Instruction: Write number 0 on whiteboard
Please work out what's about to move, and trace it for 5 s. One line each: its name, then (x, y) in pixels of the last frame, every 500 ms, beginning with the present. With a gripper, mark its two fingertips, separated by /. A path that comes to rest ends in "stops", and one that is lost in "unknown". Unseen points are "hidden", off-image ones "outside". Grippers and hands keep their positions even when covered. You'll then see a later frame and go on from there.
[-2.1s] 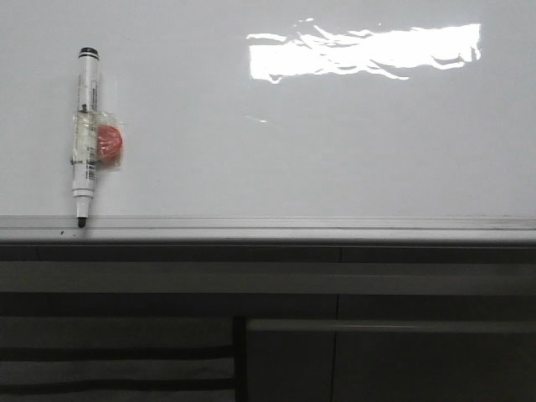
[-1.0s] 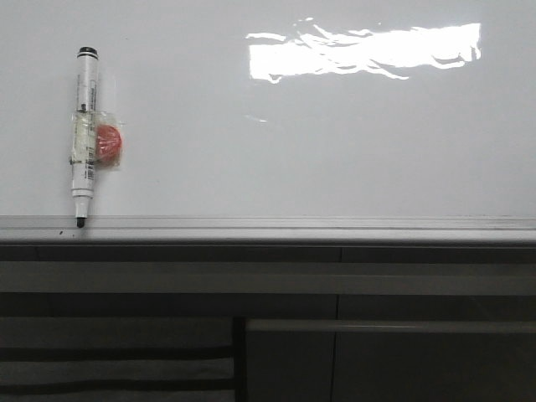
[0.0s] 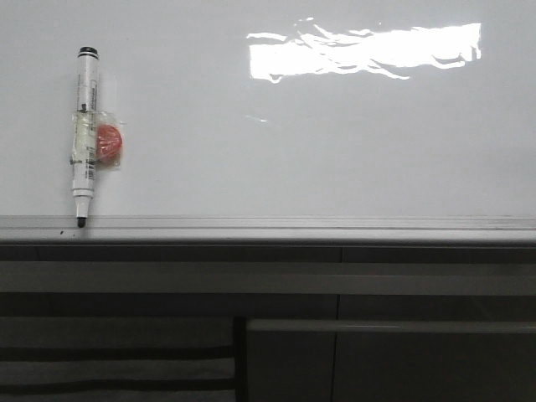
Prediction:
white marker with red magnet: (87, 137) (87, 137) (87, 137) (87, 137) (87, 137) (87, 137) (105, 142) (229, 135) (298, 116) (312, 98) (310, 90)
left gripper: outside outside (3, 152)/(0, 138) (73, 171)/(27, 152) (107, 177)/(53, 158) (117, 175)/(78, 159) (120, 188)/(90, 173) (209, 198)/(190, 166) (256, 167)/(246, 127) (269, 147)/(260, 103) (268, 141)/(258, 98)
right gripper: outside outside outside outside outside outside outside outside (491, 90)/(509, 35) (344, 119)/(385, 57) (308, 94)/(318, 65)

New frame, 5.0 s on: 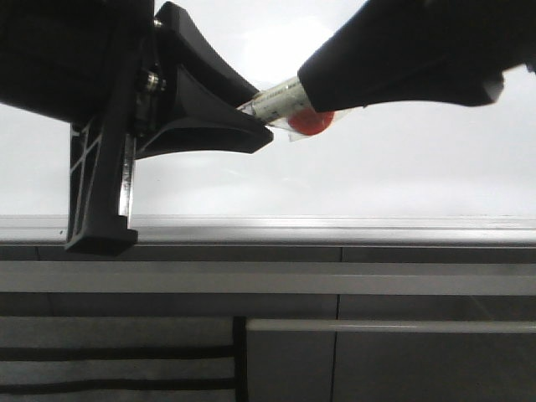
white marker with red magnet: (310, 90) (307, 90) (311, 87) (384, 102) (413, 124) (399, 113) (374, 118) (354, 106) (368, 52) (400, 60) (395, 92)
left gripper: (268, 141)/(258, 98) (265, 143)/(255, 100) (258, 162)/(236, 67) (140, 115)/(116, 50) (65, 91)/(53, 67) (45, 74)/(28, 51) (51, 62)/(33, 39) (49, 56)/(30, 32) stops
right gripper: (308, 94)/(318, 65) (316, 86)/(317, 65) (319, 83)/(320, 63) (397, 98)/(397, 78) (427, 121)/(425, 100) (411, 112)/(410, 92) (383, 116)/(382, 97) (361, 103)/(359, 85) (375, 47)/(375, 30) (408, 55)/(408, 37) (405, 90)/(404, 72)

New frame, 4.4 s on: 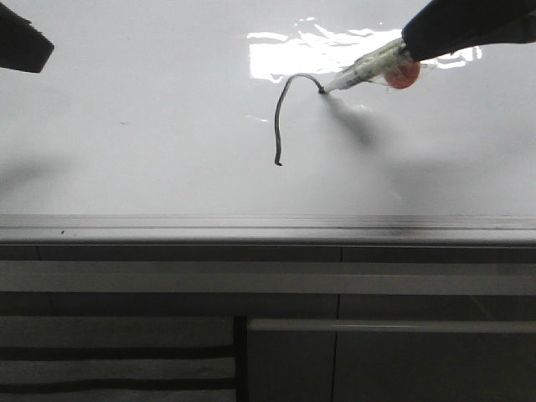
white marker with red magnet: (400, 54) (396, 86) (392, 118) (377, 136) (372, 137) (365, 126) (377, 148) (377, 158) (377, 167) (308, 137) (308, 142)
left gripper: (49, 56)/(30, 32) (49, 56)/(30, 32) (49, 56)/(30, 32) (49, 56)/(30, 32) (49, 56)/(30, 32) (49, 56)/(30, 32) (49, 57)/(31, 33) (153, 112)/(130, 69) (256, 167)/(228, 106) (270, 231)/(245, 157) (264, 237)/(243, 162)
right gripper: (409, 49)/(409, 30) (406, 83)/(405, 65) (403, 118)/(400, 99) (387, 136)/(384, 117) (380, 137)/(378, 118) (374, 126)/(371, 108) (394, 149)/(394, 117) (397, 159)/(397, 121) (401, 168)/(400, 125) (323, 132)/(317, 104) (323, 137)/(317, 107)

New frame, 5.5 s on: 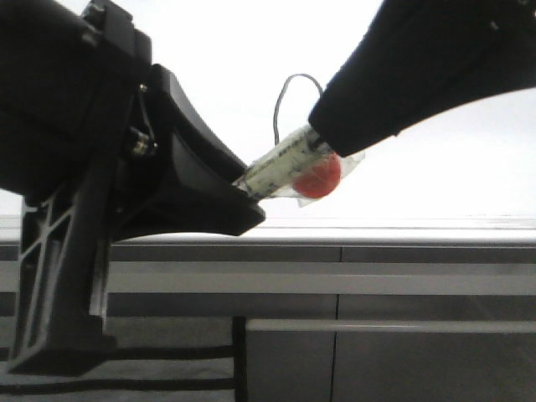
white marker with red magnet: (313, 145) (249, 118) (186, 91) (122, 82) (54, 89) (16, 95) (28, 115) (32, 120) stops
left gripper: (260, 219)/(246, 174) (218, 189)/(204, 143) (176, 160)/(162, 112) (132, 147)/(115, 96) (76, 150)/(54, 98) (38, 154)/(16, 105) (45, 173)/(28, 122) (53, 180)/(42, 128) (60, 181)/(51, 130) (71, 172)/(52, 123) (75, 170)/(50, 121)
right gripper: (327, 141)/(320, 111) outside outside outside (496, 49)/(496, 38) (436, 116)/(427, 89) (417, 104)/(408, 79) stops

